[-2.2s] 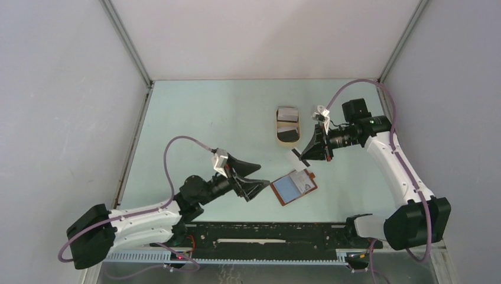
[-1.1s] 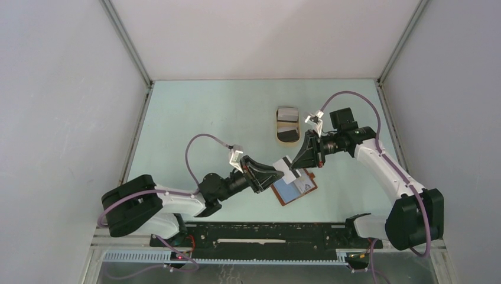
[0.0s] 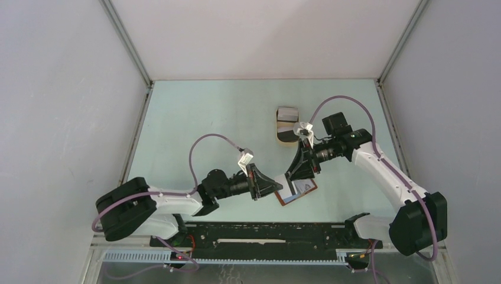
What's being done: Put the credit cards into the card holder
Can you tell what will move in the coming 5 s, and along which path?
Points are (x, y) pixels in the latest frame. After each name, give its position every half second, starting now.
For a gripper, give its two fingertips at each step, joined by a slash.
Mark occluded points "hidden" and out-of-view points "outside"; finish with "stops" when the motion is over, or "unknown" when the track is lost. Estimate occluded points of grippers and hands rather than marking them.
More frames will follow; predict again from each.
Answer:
white card with black stripe: (286, 185) (286, 187) (302, 171) (306, 174) (303, 178) (300, 180) (300, 180) (299, 181) (297, 184) stops
robot's left gripper: (282, 186)/(282, 186) (279, 182)/(281, 186) (272, 186)/(274, 188) (291, 188)/(291, 188) (286, 192)/(286, 192) stops
robot's right gripper: (288, 179)/(287, 173) (288, 176)/(288, 176) (307, 163)/(307, 163) (310, 165)/(310, 165) (306, 169)/(306, 169) (302, 171)/(302, 171) (302, 171)/(302, 171) (300, 172)/(300, 172) (298, 175)/(298, 175) (297, 176)/(297, 176) (294, 178)/(294, 178)

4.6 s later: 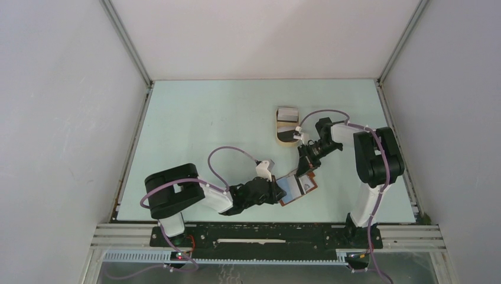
robot's left gripper: (285, 193)/(285, 193) (286, 193)/(286, 193) (275, 195)/(278, 195) (275, 199)/(280, 198) (278, 199)/(282, 198) (277, 198)/(281, 197) (272, 198)/(277, 197) (269, 189)/(274, 189) (255, 176)/(266, 178) (261, 182)/(269, 184) (273, 194)/(278, 194)
robot's right gripper: (296, 177)/(296, 177) (292, 179)/(292, 179) (292, 179)/(292, 179) (291, 180)/(291, 180) (290, 181)/(290, 181) (288, 183)/(290, 182) (288, 179)/(291, 178) (290, 174)/(290, 174) (294, 182)/(294, 182) (293, 186)/(293, 186) (293, 187)/(293, 187)

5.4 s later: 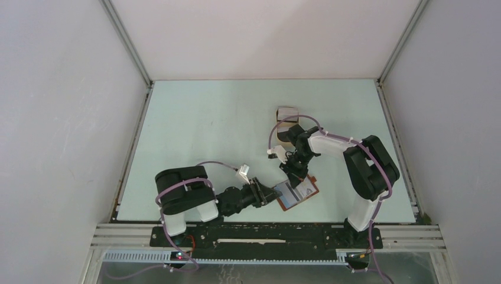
robot's left gripper: (278, 193)/(282, 192) (281, 192)/(286, 190) (279, 193)/(284, 191) (282, 191)/(286, 190) (282, 191)/(284, 190) (291, 187)/(294, 186) (300, 183)/(306, 181) (292, 170)/(299, 171) (240, 144)/(262, 152) (219, 152)/(241, 157) (218, 150)/(240, 155)
robot's right gripper: (293, 188)/(293, 188) (292, 188)/(292, 188) (292, 188)/(292, 188) (292, 188)/(292, 188) (291, 185)/(291, 184) (299, 173)/(300, 173) (306, 167)/(306, 167) (311, 159)/(312, 157) (306, 144)/(311, 122) (294, 120)/(296, 101) (290, 117)/(292, 100)

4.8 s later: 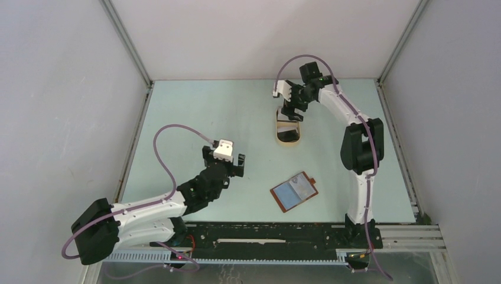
robot's right gripper: (290, 118)/(292, 100) (289, 120)/(292, 103) (288, 119)/(291, 102) (288, 118)/(291, 103) (288, 118)/(291, 104) (289, 115)/(292, 102) (290, 115)/(292, 105) (291, 114)/(292, 110) (293, 112)/(293, 111) (293, 113)/(293, 113) (295, 115)/(295, 115)

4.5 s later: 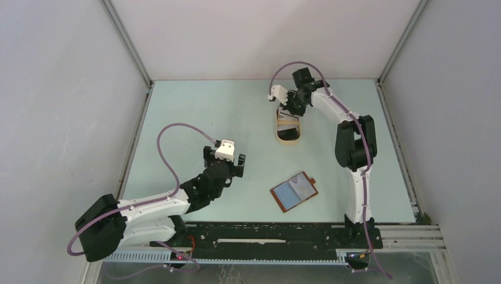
white card with black stripe: (290, 114) (293, 117) (298, 125) (303, 144) (293, 160) (287, 167) (283, 170) (273, 180) (275, 187) (279, 187) (281, 187)
robot's left gripper: (218, 152)/(240, 157) (218, 152)/(240, 157) (224, 149)/(244, 153) (245, 163)/(256, 168) (260, 166)/(270, 174) (271, 163)/(278, 171) (277, 167)/(277, 167) (265, 178)/(265, 178) (271, 184)/(271, 184) (274, 180)/(274, 180) (276, 183)/(276, 183)
robot's right gripper: (293, 113)/(293, 113) (295, 115)/(295, 115) (300, 124)/(300, 124) (305, 146)/(305, 146) (295, 162)/(295, 162) (288, 168)/(288, 168) (284, 172)/(284, 172) (297, 177)/(297, 165) (304, 183)/(305, 169) (307, 181)/(310, 170) (308, 181)/(311, 171)

